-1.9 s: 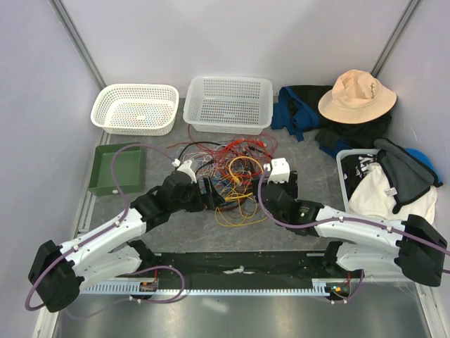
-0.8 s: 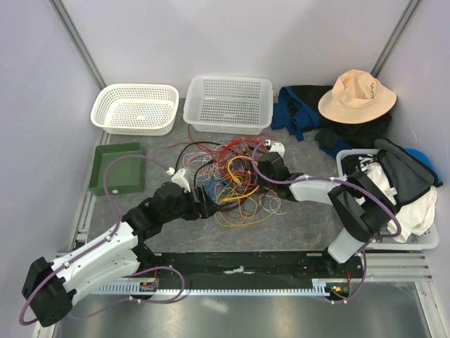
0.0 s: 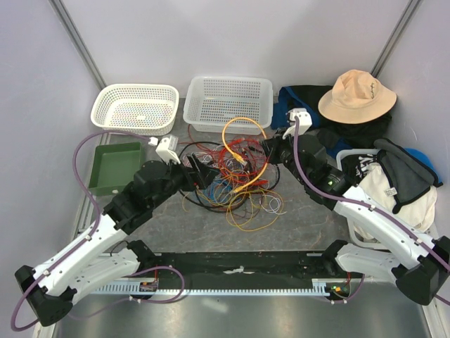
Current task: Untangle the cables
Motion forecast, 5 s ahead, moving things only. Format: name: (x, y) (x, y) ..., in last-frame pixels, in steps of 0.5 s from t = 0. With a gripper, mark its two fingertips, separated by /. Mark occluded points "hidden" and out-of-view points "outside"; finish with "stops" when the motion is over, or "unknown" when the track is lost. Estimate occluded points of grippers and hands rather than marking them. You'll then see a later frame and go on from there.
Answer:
thick yellow ethernet cable: (245, 154) (242, 169) (243, 173) (245, 166) (232, 108) (232, 101) (239, 109) stops
thin yellow wire: (227, 188) (227, 188) (227, 188) (227, 188) (227, 188) (227, 188) (227, 188) (227, 188) (227, 191) (228, 181) (230, 176)
thin yellow wire: (214, 196) (214, 196) (214, 196) (214, 196) (214, 196) (214, 196) (214, 196) (214, 196) (219, 200) (225, 207) (226, 210)
thin blue wire: (216, 191) (216, 191) (216, 191) (216, 191) (216, 191) (216, 191) (216, 191) (216, 191) (217, 193) (217, 197) (217, 201)
thick black cable: (227, 177) (227, 177) (227, 177) (227, 177) (227, 177) (227, 177) (227, 177) (227, 177) (228, 178) (225, 184) (224, 187)
looped yellow wire: (253, 211) (254, 212) (255, 212) (255, 212) (255, 212) (255, 212) (255, 212) (255, 212) (254, 214) (250, 219) (248, 222)
robot's left gripper: (202, 170)/(219, 170) (230, 164)/(239, 175) (238, 141)/(250, 145) (231, 145)/(242, 143) (180, 175)/(191, 172) (176, 188)/(188, 185) (179, 189)/(192, 184) (191, 199)/(203, 193) (191, 200)/(203, 194) (186, 189)/(198, 183) (210, 167)/(222, 170)
robot's right gripper: (262, 142)/(262, 142) (258, 156)/(258, 156) (257, 159)/(257, 159) (264, 154)/(264, 154) (245, 96)/(245, 96) (238, 80)/(252, 81) (241, 95)/(264, 96) (229, 183)/(247, 177) (234, 187)/(239, 186) (234, 167)/(234, 167) (239, 166)/(239, 166)

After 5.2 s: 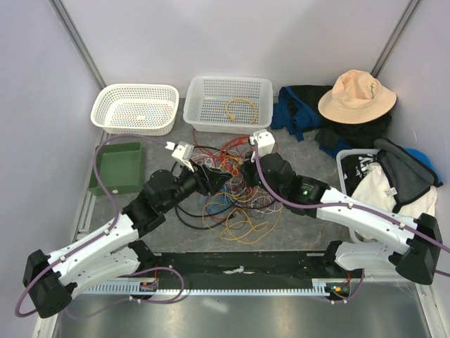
thin yellow wire: (231, 177) (231, 177) (228, 172) (225, 164) (230, 136) (235, 110) (234, 112) (240, 89) (244, 60) (229, 77) (231, 111)
robot's left gripper: (221, 170)/(231, 174) (231, 173)/(237, 175) (230, 158)/(230, 158) (224, 129)/(224, 129) (218, 82)/(218, 82) (224, 81)/(224, 81) (225, 87)/(225, 87) (190, 110)/(216, 109) (178, 167)/(198, 161) (177, 183)/(197, 176) (181, 184)/(201, 177)
robot's right gripper: (241, 166)/(241, 166) (241, 166)/(241, 166) (243, 170)/(262, 163) (252, 168)/(269, 160) (255, 181)/(270, 172) (232, 171)/(246, 163) (240, 158)/(246, 155) (254, 114)/(254, 114) (255, 64)/(255, 64) (233, 77)/(254, 79) (233, 129)/(252, 126)

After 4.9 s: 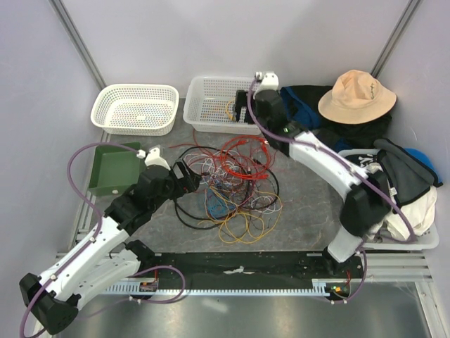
thin yellow wire: (222, 208) (222, 208) (222, 208) (228, 184) (233, 177) (236, 176) (235, 176) (198, 155) (190, 145) (212, 108) (229, 101)
robot's left gripper: (179, 183)/(200, 176) (178, 182)/(198, 175) (175, 184)/(193, 178) (182, 179)/(199, 173) (207, 171)/(216, 176) (248, 195)/(251, 214) (259, 197)/(259, 197) (228, 163)/(228, 163) (217, 114)/(217, 114) (226, 69)/(226, 69) (228, 63)/(247, 62)
robot's right gripper: (236, 107)/(259, 107) (221, 193)/(233, 184) (223, 196)/(223, 196) (232, 150)/(232, 150) (245, 150)/(245, 150) (243, 150)/(243, 150) (243, 150)/(243, 150) (251, 157)/(276, 149) (252, 172)/(273, 162) (257, 176)/(279, 168) (259, 181)/(281, 173)

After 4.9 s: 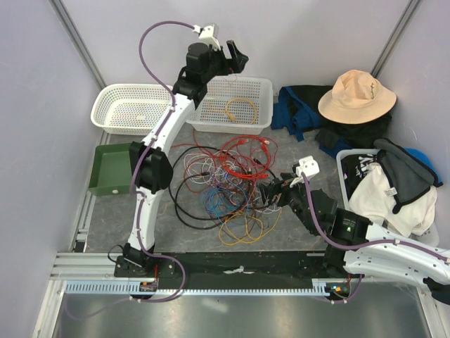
thin yellow wire: (229, 100) (232, 110) stops
thin blue wire: (221, 201) (221, 201) (221, 201) (221, 201) (232, 184) (237, 175) (238, 174) (237, 170) (230, 147) (192, 86) (164, 46)
robot's left gripper: (228, 59)/(247, 58) (206, 78)/(227, 74) (200, 175)/(221, 171) (185, 187)/(204, 182) (185, 176)/(204, 172) (211, 170)/(225, 177) (230, 174)/(242, 188) (240, 174)/(250, 183) (235, 146)/(235, 146) (183, 74)/(183, 74) (145, 23)/(145, 23)
robot's right gripper: (258, 181)/(280, 174) (257, 182)/(279, 175) (237, 196)/(256, 187) (240, 188)/(241, 188) (256, 151)/(256, 151) (274, 142)/(274, 142) (270, 142)/(270, 142) (270, 141)/(270, 141) (277, 148)/(299, 138) (277, 160)/(300, 152) (270, 169)/(294, 162)

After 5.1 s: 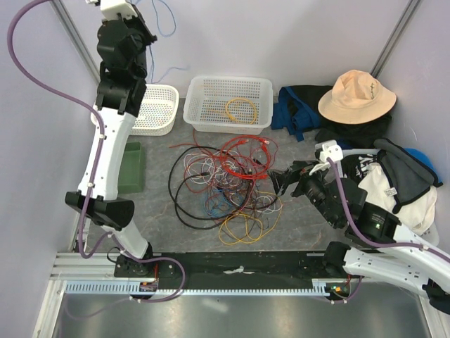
thin blue wire: (160, 41) (141, 53) (148, 94) (143, 111) (139, 112) stops
thin blue wire: (217, 204) (217, 204) (217, 204) (217, 204) (217, 204) (217, 204) (217, 204) (217, 204) (198, 168) (222, 137) (199, 116)
robot's left gripper: (139, 13)/(139, 13) (126, 21)/(126, 21) (138, 63)/(138, 63) (112, 89)/(129, 74) (185, 104)/(206, 96) (192, 182)/(213, 177) (193, 209)/(210, 204) (205, 204)/(205, 204) (192, 154)/(192, 154) (206, 121)/(206, 121) (194, 105)/(194, 105)
robot's right gripper: (269, 169)/(293, 161) (257, 174)/(280, 166) (252, 183)/(274, 176) (251, 183)/(273, 176) (244, 191)/(266, 184) (242, 196)/(261, 189) (240, 201)/(258, 194) (245, 198)/(263, 192) (250, 196)/(268, 190) (244, 183)/(261, 174) (253, 174)/(272, 164)

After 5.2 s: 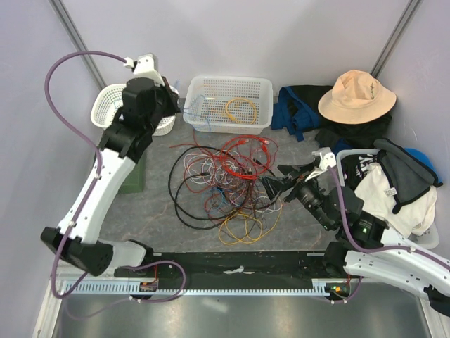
thin blue wire: (190, 109) (168, 111) (151, 113) stops
thin blue wire: (221, 196) (221, 196) (221, 196) (221, 196) (221, 196) (221, 196) (221, 196) (221, 196) (204, 145) (177, 60) (193, 95)
robot's left gripper: (176, 95)/(176, 95) (141, 61)/(142, 60) (133, 85)/(153, 73) (203, 177)/(221, 177) (206, 201)/(220, 203) (213, 204)/(218, 205) (212, 193)/(227, 195) (221, 204)/(227, 206) (213, 145)/(213, 145) (187, 42)/(187, 42) (188, 58)/(188, 58)
robot's right gripper: (259, 174)/(278, 165) (254, 187)/(274, 179) (255, 189)/(275, 180) (258, 190)/(276, 183) (256, 196)/(273, 190) (256, 198)/(273, 193) (257, 197)/(274, 192) (258, 197)/(275, 192) (259, 196)/(276, 191) (259, 195)/(276, 189) (257, 193)/(274, 187)

